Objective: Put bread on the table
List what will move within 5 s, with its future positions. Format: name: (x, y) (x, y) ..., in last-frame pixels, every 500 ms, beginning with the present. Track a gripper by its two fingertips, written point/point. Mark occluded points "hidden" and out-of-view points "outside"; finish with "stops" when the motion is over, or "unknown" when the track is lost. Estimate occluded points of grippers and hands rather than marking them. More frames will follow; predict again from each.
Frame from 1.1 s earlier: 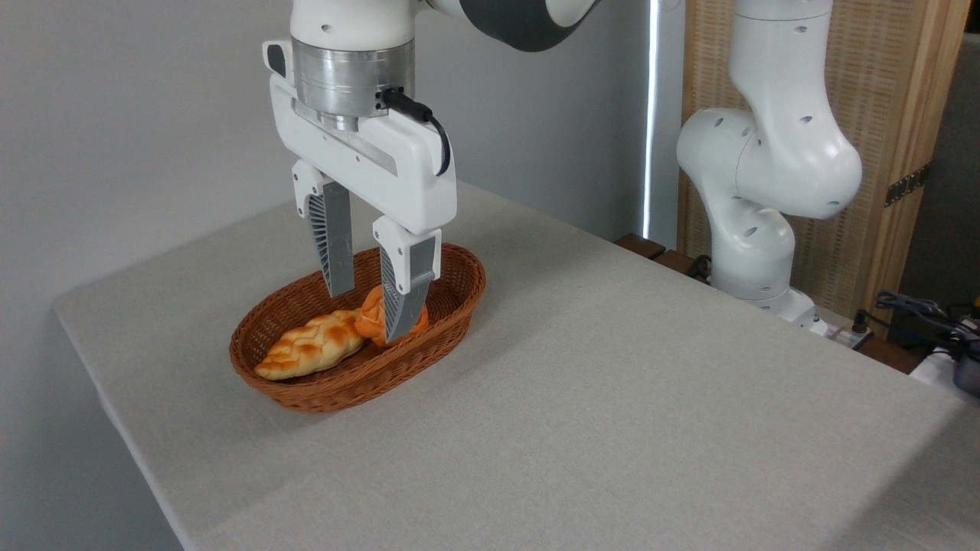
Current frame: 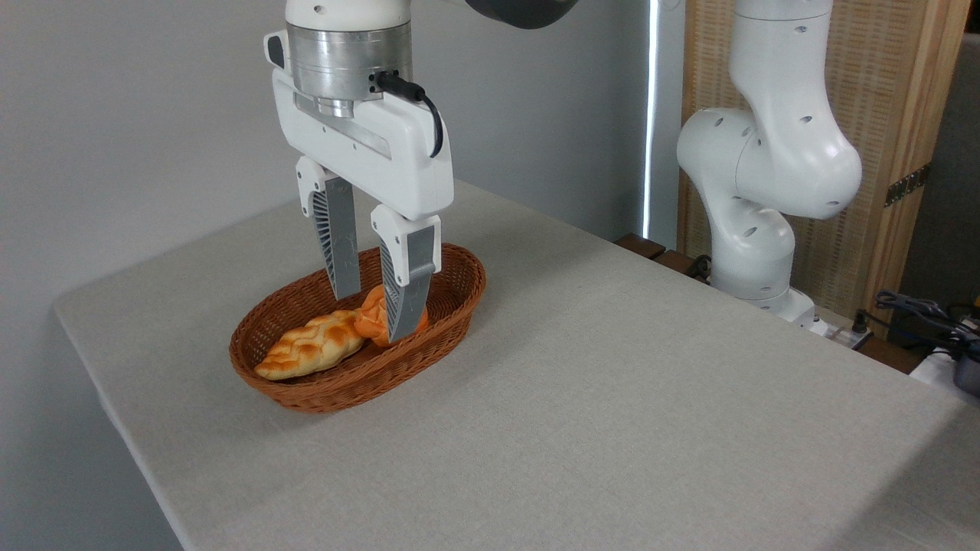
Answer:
orange round bread roll: (390, 315) (390, 315) (390, 315) (390, 315) (390, 315) (390, 315) (390, 314) (390, 316) (390, 315) (410, 337) (449, 385)
robot gripper: (346, 297)/(398, 340) (350, 292)/(395, 331) (354, 288)/(392, 321) (375, 275)/(384, 314) (413, 268)/(400, 312) (413, 288)/(395, 332) (410, 288)/(394, 331) (403, 292)/(391, 324) (396, 294)/(394, 316) (413, 315)/(419, 336) (447, 355)/(455, 378)

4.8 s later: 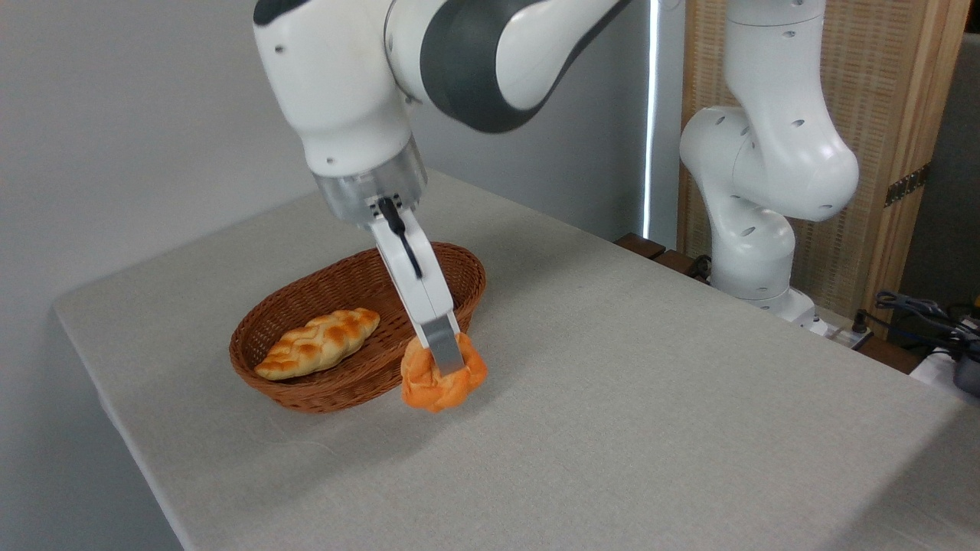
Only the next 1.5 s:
orange round bread roll: (443, 372) (459, 404) (480, 417) (493, 425)
robot gripper: (444, 349)/(452, 372) (452, 364)/(459, 387) (413, 328)/(437, 365) (390, 306)/(424, 352)

